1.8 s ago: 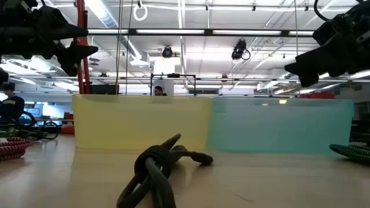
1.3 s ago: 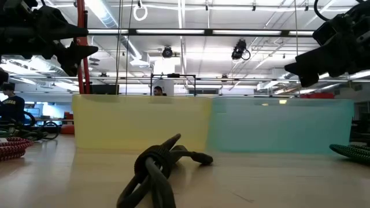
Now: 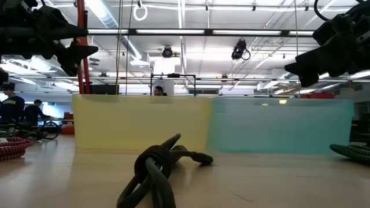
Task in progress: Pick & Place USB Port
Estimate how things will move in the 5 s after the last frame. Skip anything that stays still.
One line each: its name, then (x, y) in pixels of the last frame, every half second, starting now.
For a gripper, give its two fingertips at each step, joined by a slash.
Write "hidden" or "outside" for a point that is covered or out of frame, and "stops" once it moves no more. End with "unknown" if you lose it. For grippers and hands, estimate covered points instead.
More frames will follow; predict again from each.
dark blue bundled cable: hidden hidden hidden hidden hidden hidden hidden hidden hidden (154, 18) (173, 13)
robot's left gripper: (98, 50)/(88, 34) (98, 50)/(88, 33) (102, 48)/(95, 32) (103, 59)/(105, 47) (109, 95)/(118, 92) (104, 121)/(114, 121) (98, 129)/(108, 131) (104, 136)/(107, 137) (118, 107)/(120, 108) (164, 16)/(164, 14) (207, 3)/(208, 1)
robot's right gripper: (296, 61)/(286, 69) (296, 61)/(286, 69) (292, 56)/(283, 65) (290, 16)/(281, 30) (286, 17)/(279, 30) (293, 14)/(283, 29) (296, 13)/(285, 28) (296, 14)/(285, 28) (294, 18)/(284, 32) (292, 9)/(282, 23) outside

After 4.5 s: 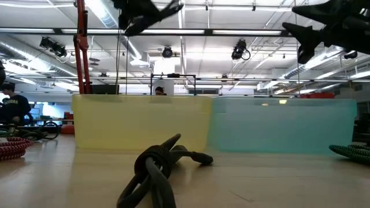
dark blue bundled cable: (154, 18) (173, 13) (192, 7) (196, 5) (196, 4) (215, 26) (239, 53) (262, 81) (269, 94) hidden hidden
robot's left gripper: (164, 16)/(164, 14) (207, 3)/(208, 1) outside outside outside outside (156, 18)/(158, 11) (151, 23)/(154, 17) stops
robot's right gripper: (292, 9)/(282, 23) outside outside outside outside outside (264, 31)/(264, 31) (265, 63)/(265, 63) (265, 73)/(266, 76) (269, 73)/(272, 72) (269, 73)/(272, 70)

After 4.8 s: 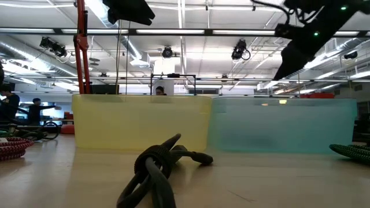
robot's left gripper: (151, 24)/(154, 18) (151, 24)/(154, 18) (149, 26)/(152, 21) (149, 26)/(152, 21) (149, 27)/(151, 22) stops
robot's right gripper: (276, 79)/(279, 76) (277, 86)/(275, 81) (263, 104)/(257, 99) (251, 103)/(249, 99) (247, 124)/(245, 120) (240, 130)/(237, 127) (236, 129)/(234, 126) (236, 139)/(234, 136) (242, 135)/(242, 135) (231, 103)/(231, 103) (224, 61)/(224, 61)

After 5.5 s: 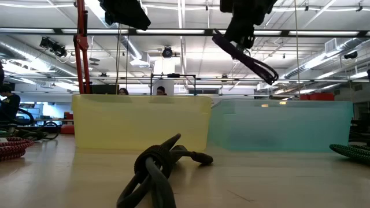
black bundled cable: (245, 58) (256, 89) hidden hidden hidden hidden hidden hidden hidden hidden hidden
robot's left gripper: (147, 29)/(150, 25) (145, 31)/(148, 27) (145, 32)/(148, 27) (145, 32)/(148, 27) (145, 32)/(148, 27) (145, 32)/(148, 27) (145, 32)/(148, 27) (145, 32)/(148, 27) (145, 32)/(148, 27) (147, 29)/(150, 24) (180, 5)/outside
robot's right gripper: (226, 39)/(226, 39) (238, 66)/(238, 66) (256, 83)/(257, 84) (250, 73)/(255, 77) (273, 98)/(280, 98) (303, 127)/(312, 125) (296, 129)/(305, 129) (298, 135)/(307, 134) (303, 141)/(304, 141) (272, 98)/(273, 98) (230, 11)/(230, 13)

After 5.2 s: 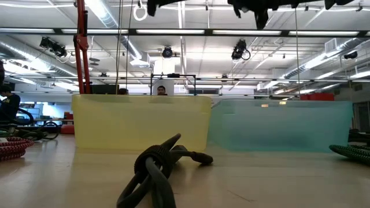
robot's left gripper: outside outside outside outside (201, 19)/(201, 18) (157, 67)/(158, 66) (146, 91)/(150, 88) (163, 83)/(169, 81) (163, 83)/(168, 82) (180, 101)/(184, 101) (184, 117)/(188, 118)
robot's right gripper: outside outside outside outside (225, 5)/(225, 15) (231, 12)/(232, 20) (231, 13)/(232, 21) (232, 18)/(233, 24) (233, 21)/(233, 29) (234, 11)/(233, 20) (237, 5)/(235, 16)

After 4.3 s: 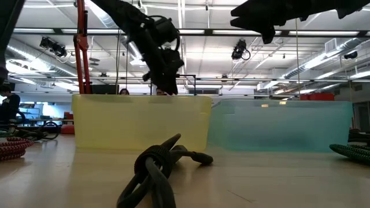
robot's left gripper: (174, 95)/(178, 95) (184, 114)/(187, 115) (185, 117)/(188, 118) (184, 125)/(188, 126) (181, 134)/(184, 135) (188, 120)/(188, 120) (191, 112)/(195, 113) (185, 120)/(190, 122) (184, 127)/(189, 129) stops
robot's right gripper: (232, 14)/(231, 23) (236, 6)/(234, 16) (237, 5)/(235, 16) (236, 3)/(234, 13) (237, 3)/(235, 13) (237, 6)/(235, 16) (240, 6)/(237, 17) stops

